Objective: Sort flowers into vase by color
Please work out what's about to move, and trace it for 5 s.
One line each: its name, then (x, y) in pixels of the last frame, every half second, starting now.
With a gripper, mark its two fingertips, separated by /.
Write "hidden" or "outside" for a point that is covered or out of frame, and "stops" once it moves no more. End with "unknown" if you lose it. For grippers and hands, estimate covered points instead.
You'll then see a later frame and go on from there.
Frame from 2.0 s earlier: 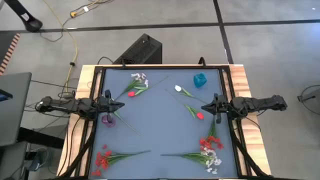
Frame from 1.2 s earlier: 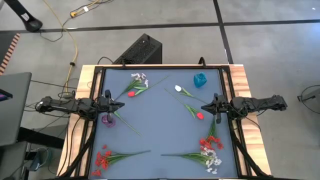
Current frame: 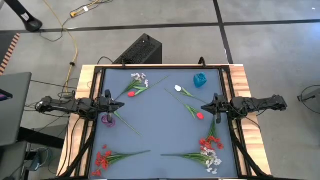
robot's left gripper: (125, 105)/(125, 105) (125, 105)/(125, 105) (124, 103)/(124, 103) (123, 97)/(123, 97) (123, 94)/(123, 94) (132, 92)/(132, 92) (142, 100)/(142, 100) (126, 83)/(126, 83) (122, 89)/(124, 90) (121, 94)/(123, 97) (121, 95)/(123, 97)
robot's right gripper: (201, 108)/(201, 108) (201, 108)/(201, 108) (201, 108)/(201, 107) (202, 105)/(202, 104) (204, 98)/(204, 97) (202, 97)/(202, 97) (197, 99)/(197, 98) (195, 99)/(195, 99) stops

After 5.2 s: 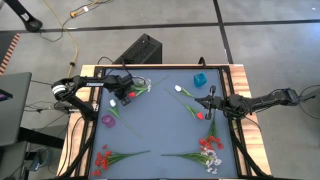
small white flower bunch: (138, 86) (145, 65) (161, 64) (182, 63) (204, 58) (207, 53) (204, 54) (201, 57) (198, 67) (206, 65) (206, 63)
robot's left gripper: (122, 96)/(123, 96) (134, 81)/(134, 81) (160, 88)/(160, 88) (183, 83)/(183, 83) (205, 74)/(205, 74) (204, 67)/(205, 68) (204, 68)/(204, 68) (202, 71)/(203, 73) (200, 74)/(201, 77) (199, 72)/(200, 75) (192, 75)/(193, 78)
robot's right gripper: (194, 100)/(194, 99) (194, 100)/(194, 99) (193, 100)/(193, 100) (194, 98)/(194, 97) (201, 100)/(201, 100) (201, 106)/(201, 105) stops

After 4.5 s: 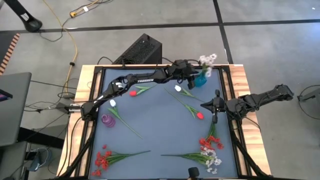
white tulip: (188, 94) (188, 94) (188, 94) (188, 94) (188, 94) (188, 94) (188, 94) (188, 94) (184, 93) (178, 89) (188, 80)
robot's left gripper: (199, 72)/(200, 75) (192, 75)/(193, 78) (173, 81)/(173, 84) (152, 89)/(153, 92) (138, 107)/(137, 110) (140, 123)/(138, 127) (142, 125)/(140, 129) stops
robot's right gripper: (200, 106)/(201, 105) (201, 106)/(201, 105) (200, 106)/(200, 105) (196, 108)/(197, 107) (194, 102)/(194, 101) (195, 101)/(197, 98) (196, 102)/(199, 98) (197, 102)/(198, 100) (192, 100)/(192, 100) (187, 94)/(187, 94) (187, 88)/(187, 88)

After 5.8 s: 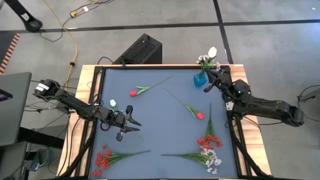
white tulip: (208, 62) (209, 58) (206, 58) (202, 60) (198, 66) stops
robot's right gripper: (205, 68)/(205, 68) (205, 65)/(205, 65) (203, 65)/(203, 65) (201, 67)/(203, 66) (201, 70)/(205, 68) (196, 78)/(199, 74) (183, 97)/(184, 92) (177, 118)/(176, 112) (180, 141)/(179, 135) (182, 155)/(181, 150) (180, 160)/(180, 155)

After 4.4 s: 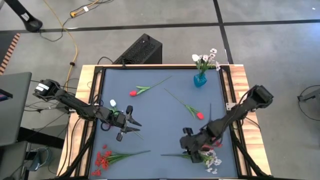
large white flower bunch: (201, 159) (201, 159) (201, 158) (189, 157) (184, 137) (183, 124) (179, 124) (175, 124) stops
robot's left gripper: (141, 127)/(140, 130) (141, 129)/(140, 133) (140, 132)/(138, 135) (140, 131)/(139, 134) (140, 131)/(139, 134) (140, 131)/(139, 134) (140, 129)/(139, 133) (140, 129)/(139, 133) (140, 129)/(139, 133) (140, 131)/(139, 134) (139, 133)/(138, 136)
robot's right gripper: (183, 154)/(182, 148) (181, 159)/(181, 153) (182, 159)/(182, 154) (173, 156)/(173, 155) (164, 138)/(164, 137) (171, 131)/(171, 131) (172, 133)/(170, 132) (176, 136)/(173, 134) (174, 137)/(176, 133) (171, 136)/(175, 135) (167, 141)/(174, 141)

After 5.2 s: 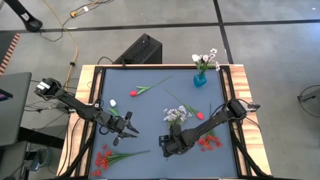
large white flower bunch: (174, 123) (172, 122) (168, 106) (176, 91) (193, 83) (203, 79) (189, 94) (186, 87) (202, 70) (208, 63) (207, 60)
robot's left gripper: (139, 134)/(137, 137) (139, 134)/(137, 137) (139, 134)/(137, 137) (139, 134)/(137, 137) (139, 133)/(138, 136) (140, 131)/(138, 134) (142, 123)/(142, 127) (144, 119)/(143, 122) stops
robot's right gripper: (166, 139)/(173, 139) (168, 141)/(174, 141) (169, 124)/(170, 124) (184, 102)/(184, 102) (195, 93)/(195, 93) (204, 91)/(204, 91) (198, 110)/(198, 110) (188, 96)/(188, 96) (202, 77)/(202, 77) (203, 70)/(203, 70) (203, 68)/(203, 68)

